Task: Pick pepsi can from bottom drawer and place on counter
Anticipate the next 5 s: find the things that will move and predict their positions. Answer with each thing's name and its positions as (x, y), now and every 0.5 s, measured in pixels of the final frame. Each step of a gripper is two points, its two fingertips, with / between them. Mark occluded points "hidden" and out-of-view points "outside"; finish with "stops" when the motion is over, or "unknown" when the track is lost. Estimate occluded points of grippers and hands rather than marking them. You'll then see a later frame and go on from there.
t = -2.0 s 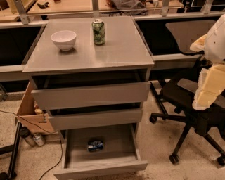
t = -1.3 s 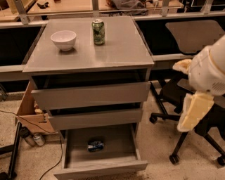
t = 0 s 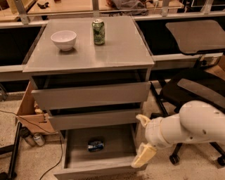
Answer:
robot gripper: (133, 166)/(136, 116) (119, 168)/(124, 122) (114, 168)/(120, 124) (110, 169)/(111, 126) (103, 169)/(100, 129) (98, 165)/(97, 130) (93, 162)/(95, 130) (90, 159)/(93, 130) (87, 157)/(92, 130) (85, 156)/(92, 130) (86, 156)/(92, 131)

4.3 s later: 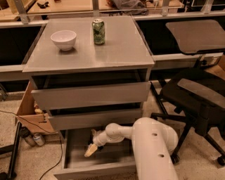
blue pepsi can: (96, 146) (96, 146) (96, 146) (96, 146) (96, 146) (96, 146) (96, 146) (96, 146) (95, 146) (99, 147) (103, 148)
robot gripper: (85, 156)/(92, 130) (86, 156)/(92, 131) (86, 156)/(93, 132) (86, 156)/(94, 132) (88, 154)/(95, 135) (89, 150)/(94, 138) (90, 149)/(93, 139) (90, 149)/(93, 139) (89, 150)/(92, 139) (92, 153)/(94, 140) (96, 154)/(97, 140)

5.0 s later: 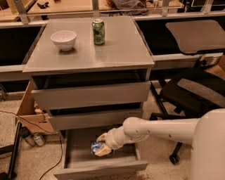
blue pepsi can: (103, 148) (106, 138) (107, 121) (108, 102) (108, 96) (109, 97) (110, 87) (110, 72) (104, 58) (99, 46) (95, 43)
robot gripper: (96, 154)/(97, 140) (99, 145)/(99, 130) (99, 128)/(100, 113) (98, 110)/(99, 94) (98, 105)/(99, 89) (99, 105)/(100, 90) (101, 96)/(102, 81) (101, 81)/(101, 65) (96, 66)/(97, 51) (91, 54)/(92, 40) (88, 50)/(88, 36)

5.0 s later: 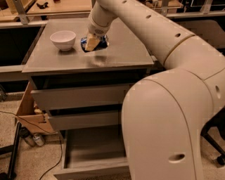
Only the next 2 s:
blue pepsi can: (95, 43) (92, 47) (91, 49) stops
robot gripper: (88, 50)/(88, 36) (84, 53)/(86, 38) (83, 56)/(86, 38) (84, 58)/(86, 37) (84, 60)/(87, 36)

